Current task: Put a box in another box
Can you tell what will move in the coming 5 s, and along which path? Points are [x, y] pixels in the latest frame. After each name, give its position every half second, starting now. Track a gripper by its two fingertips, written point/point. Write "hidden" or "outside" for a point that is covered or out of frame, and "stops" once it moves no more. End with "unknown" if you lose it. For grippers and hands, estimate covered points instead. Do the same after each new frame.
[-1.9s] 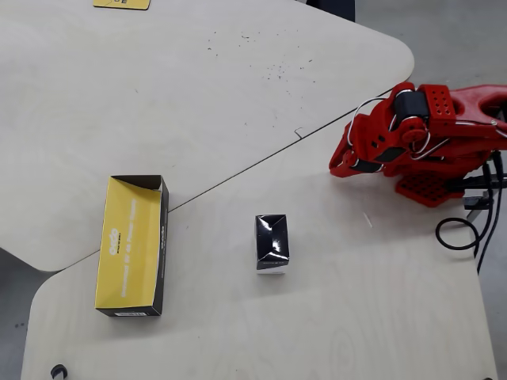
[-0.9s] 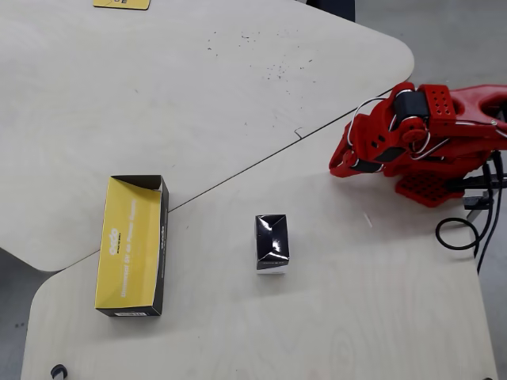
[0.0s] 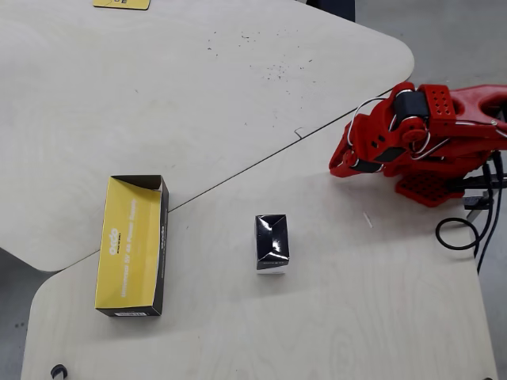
gripper: [332, 171]/[332, 171] [332, 171]/[332, 171] [332, 171]/[332, 171] [332, 174]/[332, 174] [318, 165]/[318, 167] [280, 92]/[272, 93] [284, 119]/[255, 101] [307, 204]/[260, 195] [305, 232]/[255, 230] [295, 253]/[251, 257] [284, 242]/[259, 244]

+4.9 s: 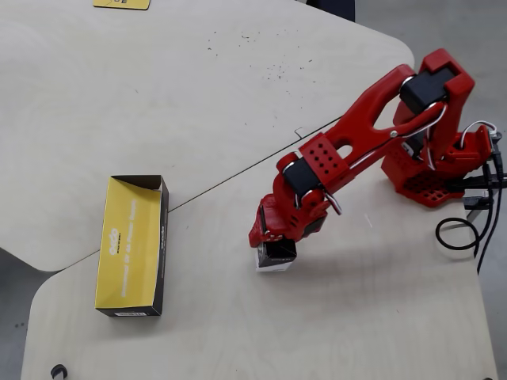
small black and white box: [275, 241] [259, 214] [214, 203] [175, 224] [148, 231] [144, 244] [141, 247] [140, 253] stops
gripper: [286, 244]/[257, 247] [267, 216]/[243, 218] [225, 209]/[199, 207] [184, 232]/[159, 232] [147, 235]/[125, 236] [149, 247]/[128, 250] [152, 247]/[125, 254] [158, 228]/[112, 235] [253, 187]/[215, 197] [315, 179]/[307, 191] [328, 183]/[328, 183]

